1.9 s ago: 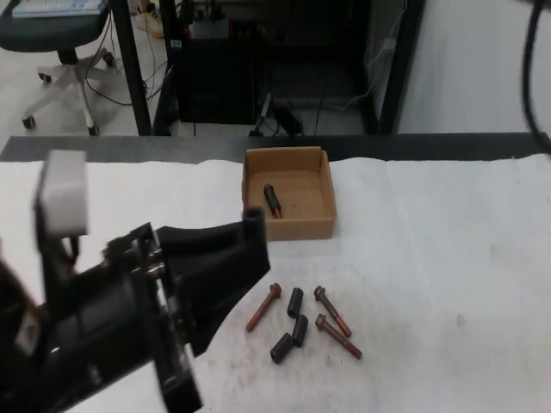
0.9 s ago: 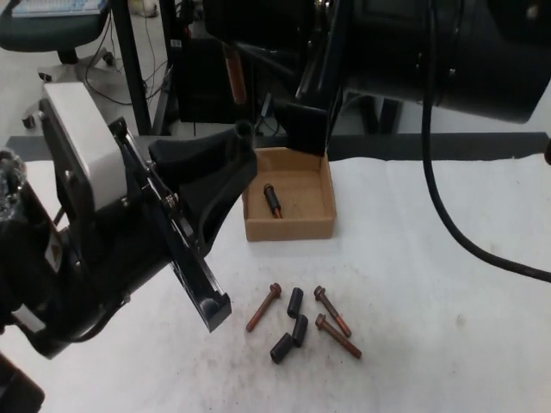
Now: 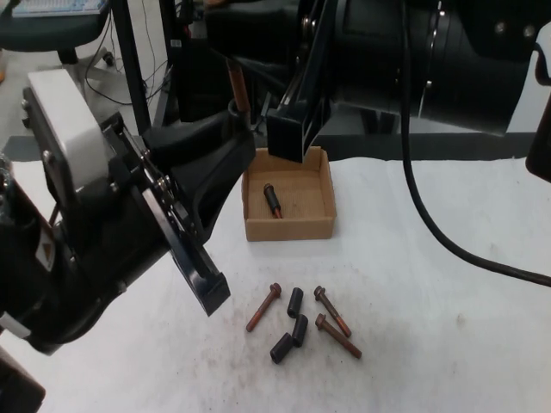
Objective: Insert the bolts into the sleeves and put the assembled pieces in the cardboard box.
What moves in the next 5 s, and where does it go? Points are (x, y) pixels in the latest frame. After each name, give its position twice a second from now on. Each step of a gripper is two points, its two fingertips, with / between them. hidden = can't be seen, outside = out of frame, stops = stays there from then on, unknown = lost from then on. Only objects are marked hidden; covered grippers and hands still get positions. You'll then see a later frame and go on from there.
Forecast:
rusty bolt: (229, 53) (229, 58) (220, 65) (211, 73) (204, 79) hidden (295, 182) (295, 190) (295, 199) (294, 204) (294, 204)
black sleeve: (239, 123) (238, 116) (225, 101) (212, 85) (201, 73) hidden (298, 176) (297, 185) (297, 195) (296, 201) (296, 201)
left gripper: (238, 120)/(251, 145) (237, 114)/(250, 138) (221, 96)/(236, 120) (206, 79)/(223, 102) (205, 81)/(222, 101) (260, 157)/(267, 168) (292, 170)/(303, 176) (265, 169)/(285, 170) (238, 168)/(266, 164) (209, 193)/(235, 190) (177, 257)/(186, 265)
right gripper: (211, 30)/(224, 14) (211, 34)/(225, 17) (208, 41)/(225, 17) (205, 49)/(225, 17) (230, 52)/(250, 19) (362, 43)/(370, 26) (415, 65)/(422, 52) (412, 121)/(422, 108) (410, 177)/(422, 164) (388, 228)/(401, 215) (337, 272)/(347, 259)

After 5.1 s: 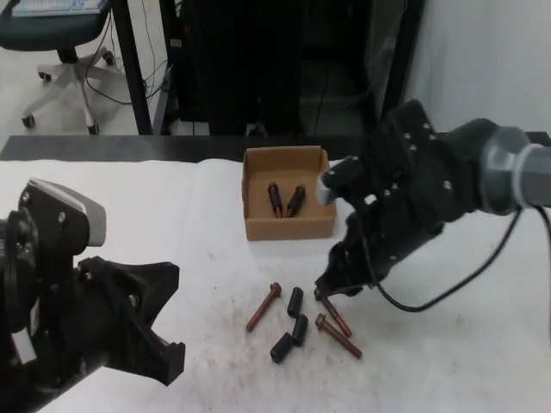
rusty bolt: (332, 311) (332, 311) (332, 311) (334, 309) (337, 300) (363, 237) (467, 94) (492, 96) (492, 101) (492, 106) (492, 109)
left gripper: (170, 269)/(176, 280) (169, 267)/(175, 277) (169, 267)/(175, 277) (168, 266)/(174, 277) (177, 271)/(183, 281) (224, 288)/(229, 299) (277, 283)/(285, 292) (280, 327)/(295, 336) (274, 351)/(290, 363) (271, 348)/(287, 364) (268, 348)/(286, 370)
right gripper: (326, 281)/(337, 268) (319, 295)/(333, 286) (322, 311)/(341, 301) (325, 310)/(339, 301) (329, 299)/(337, 292) (354, 228)/(363, 220) (455, 75)/(464, 63) (477, 77)/(486, 65) (476, 82)/(485, 70) (475, 87)/(485, 75) (475, 91)/(485, 78)

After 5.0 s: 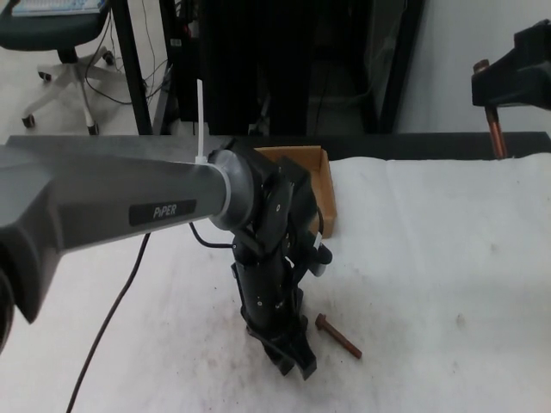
rusty bolt: (492, 109) (487, 105) (467, 80) (367, 61) (251, 46) (243, 76) (236, 78) (234, 65) (233, 49) (227, 60) (221, 71)
black sleeve: (282, 348) hidden hidden (237, 231) (240, 215) (250, 220) (242, 181) (237, 162) (236, 156) stops
left gripper: (268, 348)/(286, 370) (272, 265)/(283, 279) (272, 172)/(282, 187) (241, 235)/(256, 255) (243, 219)/(261, 241) (251, 218)/(266, 243) (242, 180)/(259, 204) (238, 162)/(257, 186) (236, 156)/(256, 181) stops
right gripper: (475, 91)/(485, 78) (472, 86)/(482, 73) (455, 58)/(465, 45) (357, 34)/(367, 22) (233, 15)/(246, 6) (221, 53)/(239, 28) (214, 58)/(233, 32) (212, 44)/(230, 20) (209, 24)/(227, 3) (202, 34)/(221, 11) (196, 43)/(216, 18)

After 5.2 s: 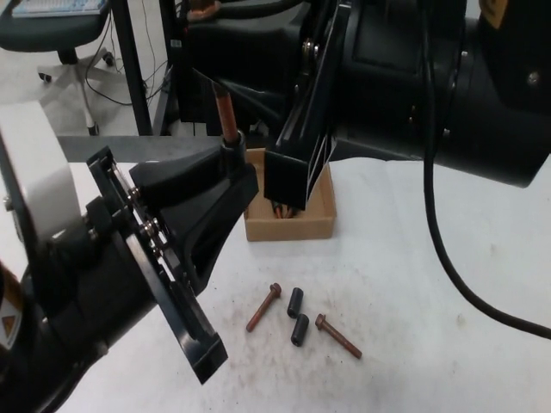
rusty bolt: (294, 204) hidden hidden hidden hidden (294, 204) (294, 204) (298, 205) (313, 213) stops
black sleeve: (296, 201) hidden hidden hidden hidden (296, 201) (296, 201) (299, 202) (315, 211) stops
rusty bolt: (219, 76) (212, 88) (206, 101) (200, 114) (230, 139) (261, 163) (285, 157) (290, 183) (282, 199) (288, 199) (288, 199)
black sleeve: (233, 156) (221, 139) (209, 122) (197, 105) (230, 128) (263, 151) (286, 148) (291, 177) (283, 192) (288, 193) (288, 193)
left gripper: (233, 155)/(254, 179) (219, 136)/(242, 159) (205, 117)/(230, 139) (190, 98)/(218, 119) (224, 122)/(244, 137) (258, 146)/(269, 156) (280, 147)/(292, 152) (280, 159)/(297, 162) (263, 132)/(280, 145) (220, 60)/(241, 65) (148, 305)/(161, 313)
right gripper: (193, 46)/(214, 22) (193, 55)/(215, 26) (193, 64)/(216, 31) (193, 72)/(217, 36) (259, 59)/(282, 30) (325, 46)/(346, 23) (425, 75)/(449, 55) (449, 86)/(474, 67) (449, 99)/(474, 81) (382, 222)/(408, 192) (354, 272)/(366, 249)

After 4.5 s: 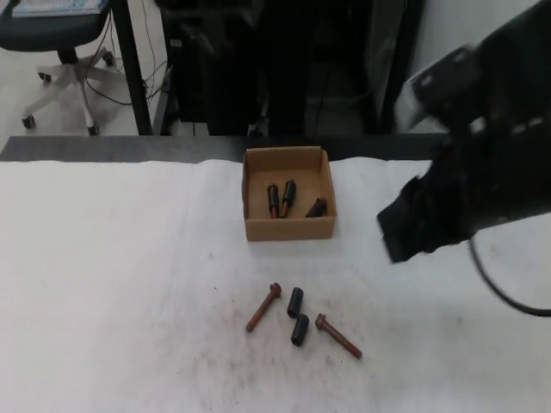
rusty bolt: (338, 336) (338, 336) (338, 336) (338, 336) (338, 336) (338, 336) (336, 334) hidden (473, 169) (477, 175) (483, 185)
left gripper: (220, 60)/(241, 65) (148, 305)/(161, 313) (136, 327)/(145, 336) (135, 324)/(145, 333) (133, 337)/(142, 347) (133, 338)/(142, 348) (133, 338)/(142, 348) (169, 337)/(177, 348) (237, 286)/(249, 295) (273, 259)/(289, 268) (282, 268)/(301, 280)
right gripper: (382, 222)/(408, 192) (354, 272)/(366, 249) (339, 316)/(346, 292) (333, 333)/(339, 310) (328, 338)/(336, 314) (329, 347)/(338, 323) (326, 337)/(335, 324) (342, 279)/(350, 270) (417, 190)/(426, 180) (463, 160)/(472, 148) (468, 169)/(478, 156)

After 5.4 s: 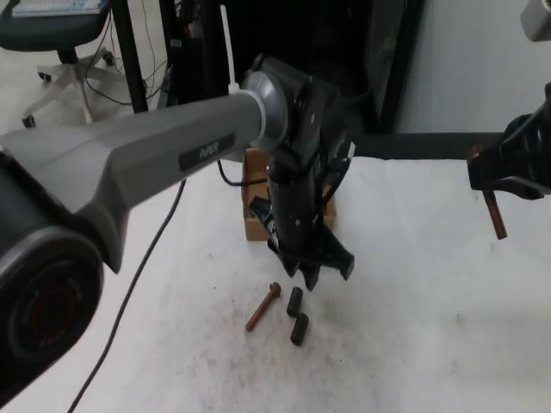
rusty bolt: (488, 193) (488, 194) (488, 194) (488, 194) (488, 194) (484, 192) (444, 173) (358, 133) (272, 93) (228, 84) (225, 85)
black sleeve: (295, 302) (295, 302) (294, 302) (292, 302) (291, 298) (290, 294) hidden hidden (236, 202) (228, 193) (227, 180)
left gripper: (290, 275)/(311, 289) (283, 294)/(303, 308) (280, 299)/(300, 313) (281, 307)/(298, 318) (283, 304)/(296, 314) (275, 265)/(288, 274) (259, 210)/(272, 219) (249, 204)/(264, 219) (240, 198)/(256, 220) (226, 185)/(243, 209) (225, 173)/(244, 196)
right gripper: (472, 176)/(482, 163) (472, 176)/(482, 163) (472, 176)/(482, 163) (472, 176)/(482, 163) (472, 176)/(482, 163) (468, 174)/(479, 161) (429, 155)/(440, 141) (343, 115)/(356, 98) (257, 76)/(272, 54) (212, 68)/(229, 43) (208, 69)/(226, 44)

